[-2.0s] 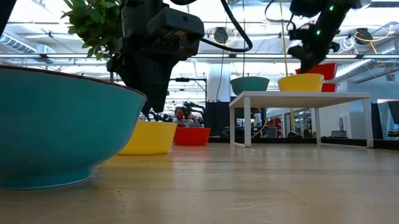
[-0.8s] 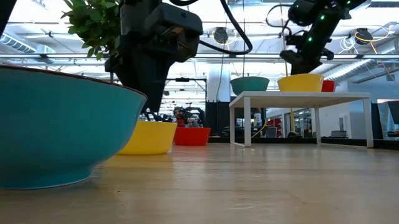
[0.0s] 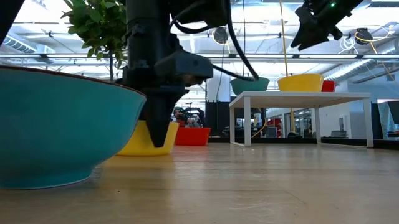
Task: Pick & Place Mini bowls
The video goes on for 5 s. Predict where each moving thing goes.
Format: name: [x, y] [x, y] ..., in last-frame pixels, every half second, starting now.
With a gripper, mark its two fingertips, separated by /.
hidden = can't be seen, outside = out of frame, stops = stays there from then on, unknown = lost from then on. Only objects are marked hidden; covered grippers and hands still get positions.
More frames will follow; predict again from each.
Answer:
yellow plastic bowl: [143, 138] [204, 129] [228, 128] [232, 130] [251, 135] [261, 139] [261, 139] [263, 139] [264, 122] [269, 93] [279, 61]
robot's left gripper: [149, 145]/[157, 146] [230, 126]/[230, 125] [252, 117]/[253, 117] [254, 131]/[256, 129] [260, 100]/[274, 85] [211, 37]/[220, 25] outside outside outside outside outside
robot's right gripper: [291, 46]/[298, 48] [284, 46]/[286, 48] [273, 46]/[275, 49] [270, 43]/[271, 46] [272, 39]/[272, 45] [283, 59]/[274, 66] [312, 104]/[290, 104] [303, 140]/[283, 137] [286, 136]/[285, 136] [262, 47]/[262, 47] [264, 35]/[264, 35]

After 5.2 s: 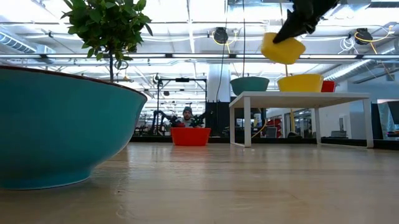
yellow plastic bowl: [282, 49] [295, 64] [298, 71] [298, 78] stops
red plastic bowl: [190, 136] [190, 136] [190, 136] [190, 136] [190, 136] [190, 136] [190, 136] [192, 136] [206, 136] [213, 135] [217, 137]
robot's left gripper: outside outside outside [198, 5]/outside [196, 48]/[201, 44] [193, 119]/[199, 121] [197, 130]/[204, 132] [202, 137]/[204, 138] [221, 137]/[221, 137] [234, 132]/[237, 132] [254, 121]/[266, 114]
robot's right gripper: [274, 43]/[274, 43] [287, 61]/[287, 61] [285, 70]/[285, 70] [284, 70]/[286, 71] [281, 57]/[285, 59] [282, 46]/[285, 49] [282, 46]/[285, 49] [282, 46]/[285, 49] [282, 46]/[285, 49] [280, 43]/[283, 47] [279, 45]/[281, 50]

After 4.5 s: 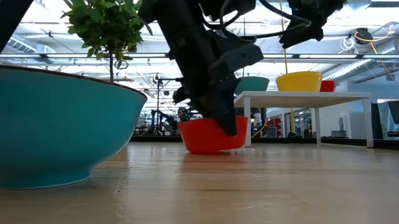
red plastic bowl: [213, 135] [217, 137] [222, 138] [224, 139] [224, 139] [228, 133] [235, 110] [246, 78] [268, 58] [292, 59] [317, 74]
robot's left gripper: [234, 132]/[237, 132] [254, 121]/[266, 114] [207, 65]/[219, 54] [187, 34]/[200, 20] [186, 31]/[199, 15] [186, 31]/[199, 15] [186, 31]/[199, 15] [186, 32]/[198, 17] [186, 37]/[198, 26] stops
robot's right gripper: [280, 43]/[283, 47] [279, 45]/[281, 50] [278, 65]/[272, 71] [281, 110]/[268, 113] [269, 113]/[252, 112] [262, 143]/[251, 139] [259, 135]/[258, 135] [246, 54]/[246, 54] [261, 48]/[261, 48] [292, 61]/[292, 61] [302, 71]/[302, 71]

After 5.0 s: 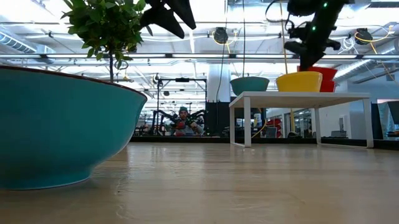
red plastic bowl: [317, 74] [316, 78] [316, 83] stops
teal ceramic bowl: hidden hidden hidden hidden hidden hidden hidden [127, 125] [196, 127] [205, 126] [202, 128]
robot's left gripper: [187, 38]/[196, 28] [186, 39]/[196, 29] [187, 37]/[197, 23] [121, 19]/outside outside/[33, 68] outside/[10, 129] [3, 133]/[8, 133] [152, 115]/[154, 114] [220, 111]/[221, 110] [232, 111]/[233, 111] [210, 125]/[212, 124]
robot's right gripper: [302, 71]/[302, 71] [300, 76]/[301, 76] [293, 68]/[300, 67] [293, 51]/[300, 51] [279, 40]/[284, 43] [279, 41]/[284, 43] [278, 39]/[281, 42] stops

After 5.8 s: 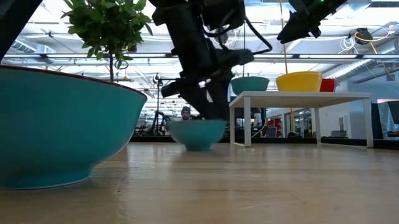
teal ceramic bowl: [196, 134] [199, 134] [199, 134] [199, 134] [199, 134] [199, 134] [202, 122] [205, 110] [218, 86] [247, 44] [253, 68]
robot's left gripper: [216, 122]/[227, 118] [211, 63]/[220, 55] outside outside outside outside outside outside outside outside outside
robot's right gripper: [277, 39]/[280, 41] [265, 28]/[266, 35] [245, 49]/[245, 53] [238, 72]/[237, 76] [226, 94]/[223, 96] [213, 122]/[209, 120] [211, 134]/[208, 131] [210, 131]/[210, 130] [215, 72]/[215, 72] [240, 40]/[240, 40] [243, 64]/[243, 64]

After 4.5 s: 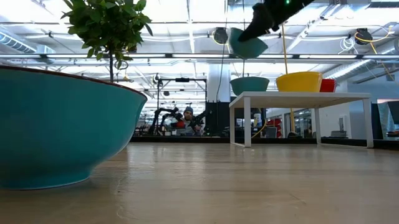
teal ceramic bowl: [247, 44] [253, 68] [253, 73] [253, 78] stops
robot's right gripper: [240, 40]/[240, 40] [243, 64]/[243, 64] [242, 73]/[243, 73] [242, 73]/[244, 73] [237, 70]/[239, 71] [239, 44]/[243, 48] [246, 26]/[251, 30] [245, 22]/[248, 28] stops

